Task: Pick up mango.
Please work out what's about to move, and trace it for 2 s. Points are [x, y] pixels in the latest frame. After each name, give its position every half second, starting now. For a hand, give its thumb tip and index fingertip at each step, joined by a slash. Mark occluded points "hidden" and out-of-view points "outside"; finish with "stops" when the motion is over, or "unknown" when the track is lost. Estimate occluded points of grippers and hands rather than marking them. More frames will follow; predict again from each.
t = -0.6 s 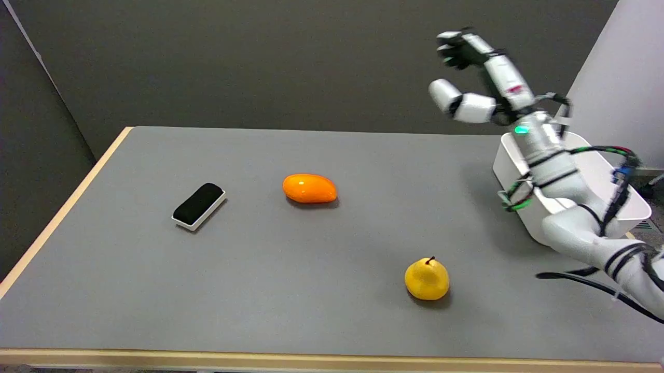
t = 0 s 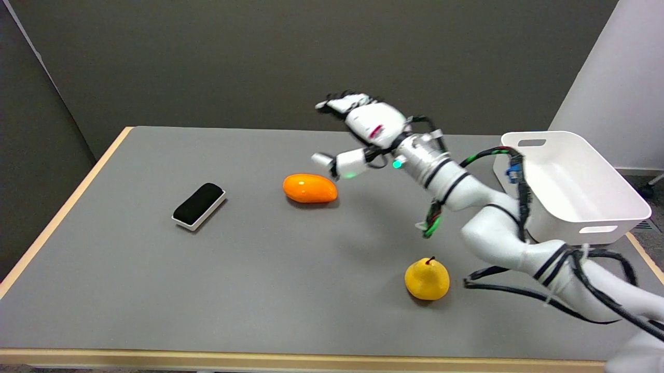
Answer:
robot hand: [313, 157]/[316, 107] [280, 194]/[282, 144] [280, 202]/[287, 162] [290, 204]/[289, 170] [293, 214]/[292, 177]

